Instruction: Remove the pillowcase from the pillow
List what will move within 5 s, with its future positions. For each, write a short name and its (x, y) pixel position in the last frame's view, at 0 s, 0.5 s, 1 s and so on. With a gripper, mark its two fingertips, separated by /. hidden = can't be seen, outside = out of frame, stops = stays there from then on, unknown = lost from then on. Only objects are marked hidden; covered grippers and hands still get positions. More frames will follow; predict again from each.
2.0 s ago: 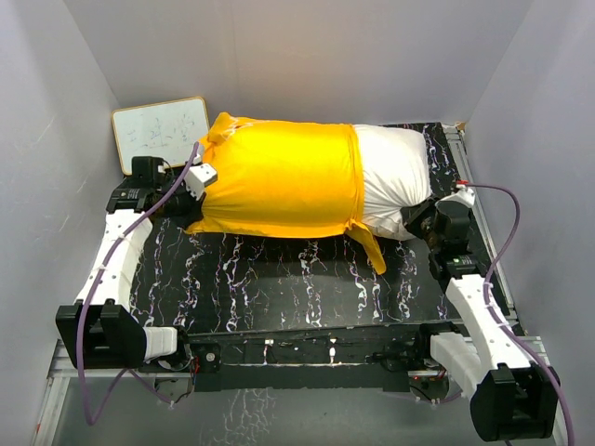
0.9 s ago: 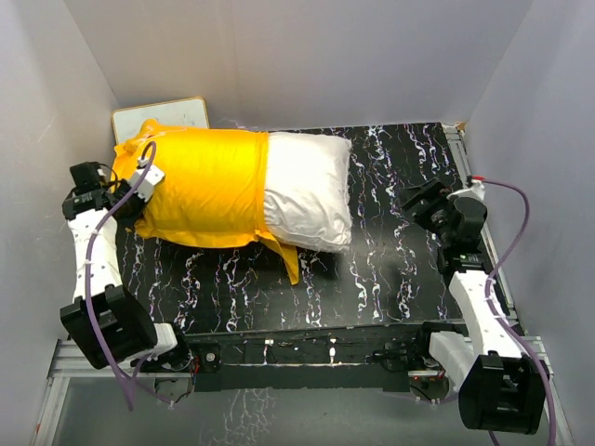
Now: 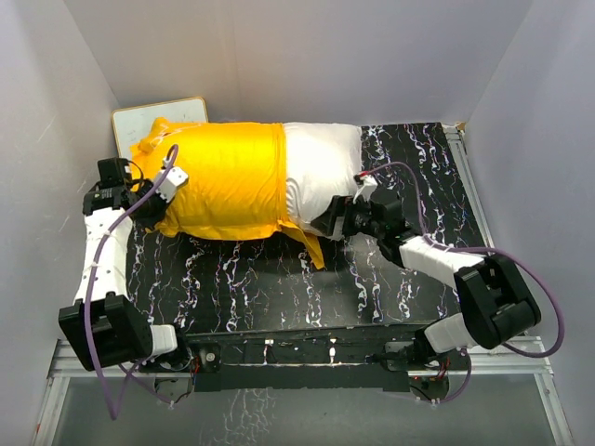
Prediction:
yellow pillowcase: (221, 182) (253, 185) (299, 198) (264, 185) (245, 175) (242, 173) (242, 173) (240, 173) (247, 177) (248, 180) (243, 180)
white pillow: (258, 179) (286, 181) (336, 191) (305, 185) (298, 185) (298, 186) (299, 186) (301, 186) (304, 184) (304, 190) (300, 189)
robot's left gripper: (164, 216)/(166, 217) (176, 209)/(177, 210) (114, 226)/(115, 226) (230, 150)/(242, 168) (311, 198)/(321, 220) (292, 193)/(303, 216) (260, 175)/(271, 193) (244, 178)/(254, 197) (227, 194)/(236, 210) (228, 241)/(231, 250) (227, 239)/(232, 256)
robot's right gripper: (311, 222)/(332, 219) (365, 204)/(367, 204) (427, 215)/(429, 217) (369, 217)/(372, 218) (344, 242)/(346, 243) (340, 246)/(343, 246) (356, 241)/(358, 242) (361, 246)/(364, 247) (375, 223)/(395, 231) (372, 164)/(404, 177) (361, 155)/(388, 167)

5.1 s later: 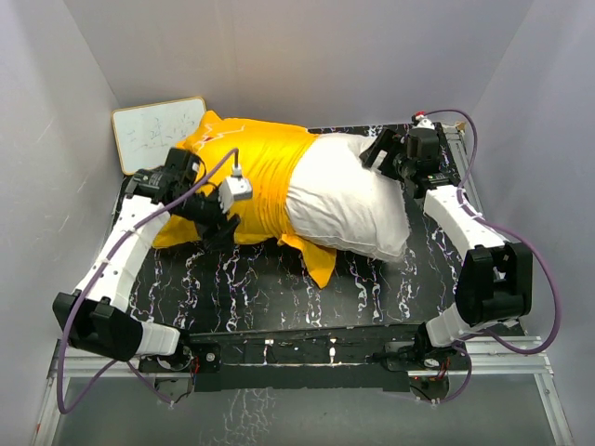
yellow pillowcase: (242, 180) (235, 190) (221, 190) (218, 196) (199, 220) (190, 223) (203, 251) (200, 248) (181, 200) (199, 197) (208, 195)
white pillow: (299, 188) (290, 192) (280, 198) (278, 204) (263, 202) (260, 204) (275, 224) (273, 219) (256, 181) (269, 186) (275, 188)
robot's left gripper: (229, 228)/(236, 247) (267, 132)/(283, 141) (283, 154)/(286, 156) (281, 168)/(282, 169) (266, 163)/(267, 163) (230, 95)/(255, 111) (233, 151)/(257, 164) (237, 198)/(240, 199) (221, 121)/(223, 123) (236, 176)/(238, 178) (249, 188)/(251, 189)
robot's right gripper: (360, 155)/(384, 165) (352, 154)/(368, 159) (369, 152)/(396, 162) (345, 165)/(363, 176) (307, 121)/(309, 121) (289, 123)/(291, 120) (307, 150)/(308, 146) (315, 149)/(317, 146) (338, 135)/(340, 132) (357, 173)/(386, 171) (355, 133)/(393, 133)

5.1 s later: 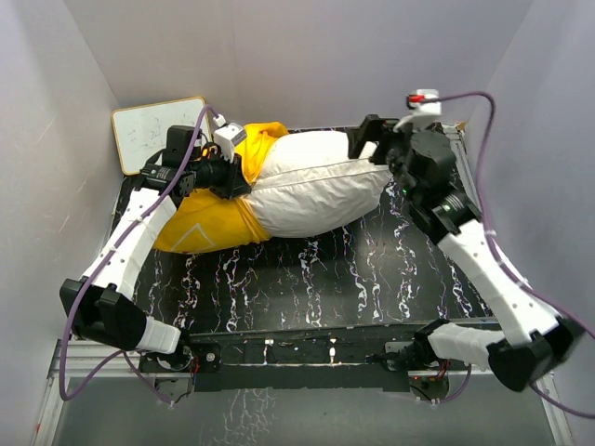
yellow pillowcase: (209, 195) (206, 189) (211, 180) (216, 180) (219, 184) (211, 185) (212, 187) (233, 178) (241, 176) (245, 173) (244, 159)
white pillow: (275, 189) (273, 187) (283, 182) (286, 184) (283, 189) (282, 190) (284, 190) (304, 174) (314, 170) (318, 168) (316, 161)
robot's left gripper: (249, 188)/(251, 189) (244, 181)/(246, 182) (243, 162)/(245, 163) (221, 153)/(234, 164) (279, 122)/(293, 136) (254, 134)/(255, 135) (228, 122)/(248, 136) (233, 107)/(260, 126) (184, 162)/(207, 188) (175, 185)/(195, 212) (198, 197)/(199, 198)
robot's right gripper: (349, 129)/(387, 129) (323, 175)/(343, 171) (365, 171)/(367, 171) (365, 173)/(367, 173) (352, 180)/(354, 180) (357, 181)/(359, 181) (356, 183)/(358, 182) (384, 136)/(386, 138) (393, 132)/(395, 133) (397, 136)/(399, 138) (404, 139)/(406, 140)

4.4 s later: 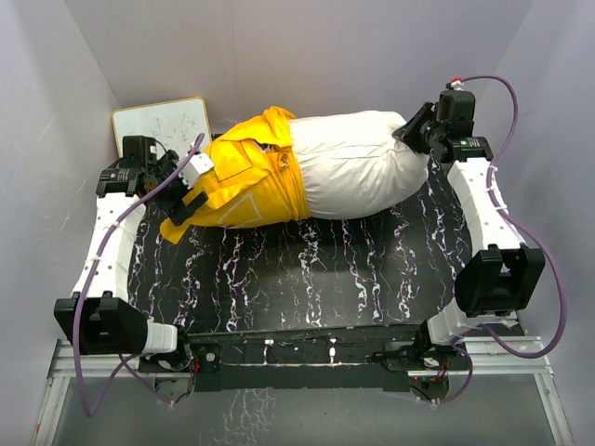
yellow pillowcase: (245, 175) (245, 161) (244, 147) (231, 174) (263, 172) (271, 170) (271, 173) (252, 205) (252, 219) (253, 216) (254, 213)
white pillow: (318, 169) (316, 162) (314, 155) (310, 175) (328, 172) (335, 172) (336, 178) (324, 219) stops
robot's left gripper: (173, 187)/(193, 214) (199, 197)/(201, 199) (175, 131)/(176, 132) (121, 184)/(122, 184) (164, 177)/(187, 196) (219, 191)/(224, 199) (234, 167)/(234, 168) (219, 153)/(220, 154) (201, 162)/(228, 173) (185, 221)/(207, 243) (180, 255)/(197, 275)
robot's right gripper: (397, 133)/(399, 135) (403, 139)/(404, 141) (419, 130)/(421, 132) (416, 142)/(418, 143) (431, 143)/(433, 145) (432, 144)/(434, 146) (426, 148)/(428, 150) (434, 167)/(437, 168) (405, 149)/(431, 166) (427, 134)/(458, 153) (401, 194)/(429, 210)

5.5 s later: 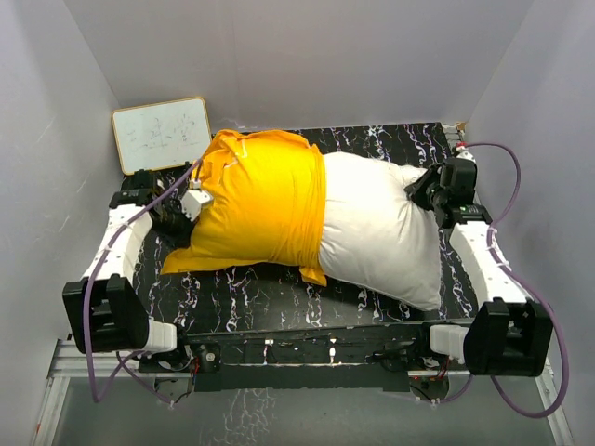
yellow pillowcase: (258, 204) (241, 192) (237, 194) (244, 187) (249, 181) (256, 185) (271, 201) (281, 209) (281, 208) (281, 208) (282, 201)
white pillow: (323, 216) (304, 209) (299, 210) (301, 200) (303, 190) (312, 185) (327, 191) stops
robot's left gripper: (188, 245)/(189, 246) (139, 231)/(140, 232) (175, 202)/(176, 203) (181, 178)/(182, 179) (199, 174)/(200, 175) (149, 187)/(150, 188) (66, 217)/(67, 218) (182, 215)/(198, 242) (219, 257)/(232, 281) (208, 244)/(227, 268) (216, 253)/(217, 254)
robot's right gripper: (407, 189)/(409, 190) (412, 179)/(413, 181) (412, 180)/(442, 197) (384, 249)/(411, 261) (374, 239)/(381, 242) (410, 207)/(412, 209) (424, 201)/(426, 203) (431, 197)/(432, 200) (427, 197)/(429, 199) stops

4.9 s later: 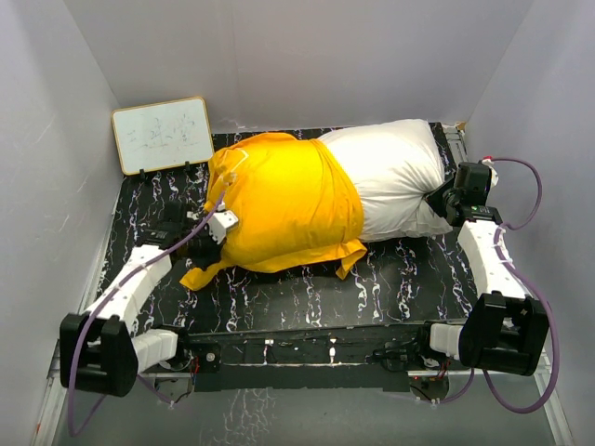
yellow pillowcase: (284, 206) (272, 189) (259, 189) (234, 184) (233, 180) (228, 178) (226, 186) (230, 192) (238, 195) (244, 196) (243, 188)
white pillow: (332, 195) (323, 182) (312, 181) (298, 181) (302, 183) (306, 183) (309, 185) (312, 186) (316, 188) (319, 188) (317, 183)
robot's left gripper: (220, 259)/(220, 260) (166, 194)/(167, 195) (144, 183)/(159, 193) (277, 180)/(293, 211) (288, 171)/(304, 203) (241, 154)/(261, 183) (202, 169)/(225, 192) (177, 187)/(199, 210) (178, 239)/(195, 259) (186, 217)/(200, 245) (186, 222)/(186, 223)
robot's right gripper: (426, 196)/(428, 198) (420, 193)/(422, 195) (404, 191)/(406, 194) (375, 208)/(377, 209) (379, 214)/(381, 216) (385, 209)/(387, 210) (393, 212)/(395, 213) (416, 203)/(418, 205) (416, 203)/(418, 205) (413, 202)/(415, 203) (417, 193)/(419, 194)

